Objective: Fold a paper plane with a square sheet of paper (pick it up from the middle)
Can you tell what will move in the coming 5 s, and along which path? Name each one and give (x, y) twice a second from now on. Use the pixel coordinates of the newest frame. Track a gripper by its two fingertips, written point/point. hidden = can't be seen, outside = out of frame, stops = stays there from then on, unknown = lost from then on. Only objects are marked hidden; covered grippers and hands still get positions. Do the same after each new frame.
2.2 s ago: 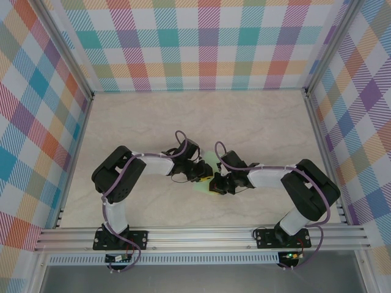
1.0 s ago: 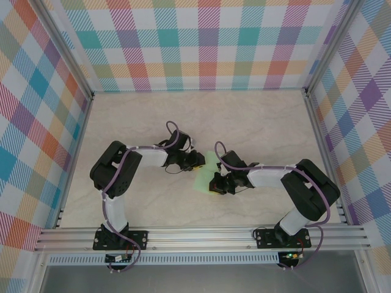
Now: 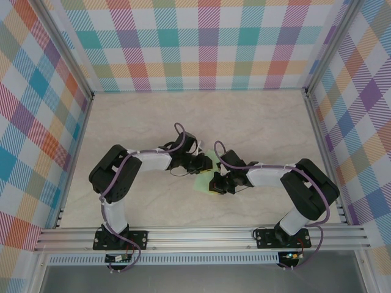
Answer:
robot's right gripper: (210, 191)/(210, 191) (212, 189)/(212, 189) (207, 183)/(207, 183) (210, 188)/(210, 188) (213, 192)/(214, 192) (209, 192)/(210, 192) (212, 197)/(213, 197) (208, 189)/(209, 189) (211, 194)/(213, 195) (221, 186)/(227, 189) (214, 174)/(222, 178)

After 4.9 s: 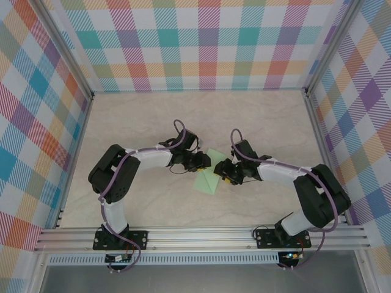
light green folded paper: (211, 172) (210, 172) (210, 172) (210, 172) (215, 162) (223, 153) (234, 159) (235, 161) (235, 158) (230, 163) (220, 169)
robot's left gripper: (206, 167)/(210, 166) (205, 170)/(209, 169) (205, 171)/(209, 169) (205, 170)/(209, 169) (201, 160)/(207, 158) (169, 153)/(185, 142) (165, 144)/(179, 129) (165, 140)/(178, 125) (161, 142)/(176, 129) (145, 168)/(162, 156) (139, 171)/(157, 158)
robot's right gripper: (215, 173)/(222, 178) (214, 175)/(220, 179) (212, 173)/(217, 176) (211, 176)/(216, 178) (213, 176)/(213, 176) (227, 157)/(228, 157) (239, 167)/(239, 167) (235, 166)/(235, 166) (233, 163)/(234, 162) (229, 164)/(230, 163) (210, 175)/(214, 174)

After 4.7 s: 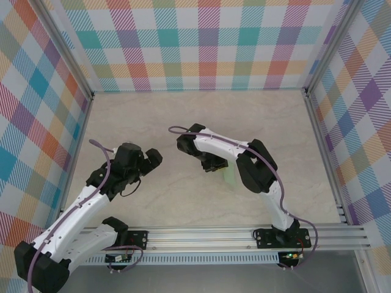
light green folded paper: (228, 165) (216, 171) stops
robot's left gripper: (139, 169)/(157, 156) (142, 173)/(160, 161) (173, 171)/(183, 166) (206, 163)/(211, 161) (207, 165)/(212, 164) (207, 165)/(212, 164) (207, 165)/(212, 164) (207, 165)/(212, 164) (207, 165)/(212, 164) (207, 165)/(212, 164) (202, 165)/(212, 164)
robot's right gripper: (224, 167)/(226, 167) (202, 176)/(210, 174) (220, 166)/(229, 169) (225, 173)/(232, 177) (223, 178)/(229, 182) (220, 178)/(226, 182) (223, 176)/(230, 180) (221, 178)/(228, 182) (220, 176)/(225, 180) (219, 169)/(225, 173) (221, 172)/(222, 173)

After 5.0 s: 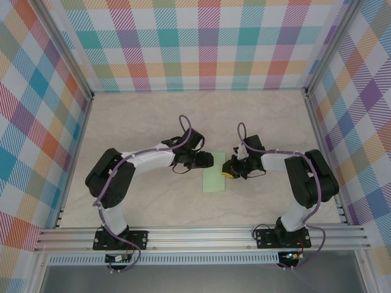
robot's left gripper: (201, 165)/(212, 164) (212, 181)/(224, 190) (216, 183)/(224, 193) (218, 186)/(218, 187) (213, 185)/(214, 185) (213, 185)/(213, 185) (210, 181)/(210, 181) (206, 179)/(206, 179) (205, 175)/(205, 175) stops
robot's right gripper: (221, 172)/(222, 173) (220, 170)/(221, 171) (220, 171)/(221, 172) (220, 171)/(222, 172) (225, 164)/(228, 166) (218, 158)/(219, 158) (214, 160)/(216, 161) stops

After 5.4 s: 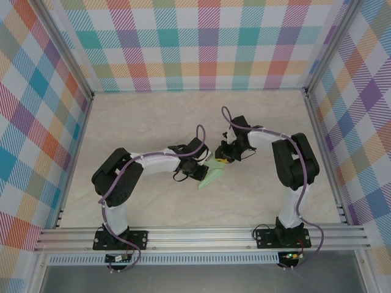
robot's right gripper: (215, 159)/(218, 160) (216, 173)/(217, 174) (209, 174)/(210, 174) (210, 178)/(211, 178) (212, 174)/(213, 175) (214, 174)/(215, 175) (218, 171)/(218, 171) (218, 168)/(219, 169) (211, 171)/(212, 171) stops

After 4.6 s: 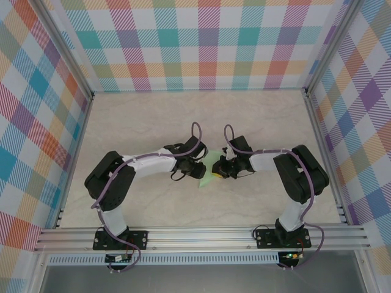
robot's left gripper: (196, 170)/(201, 173) (204, 172)/(208, 172) (205, 180)/(209, 180) (204, 182)/(207, 182) (203, 184)/(206, 184) (197, 187)/(200, 187) (204, 180)/(208, 180) (203, 185)/(206, 185) (198, 189)/(201, 189) (204, 178)/(207, 177) (203, 183)/(204, 183)

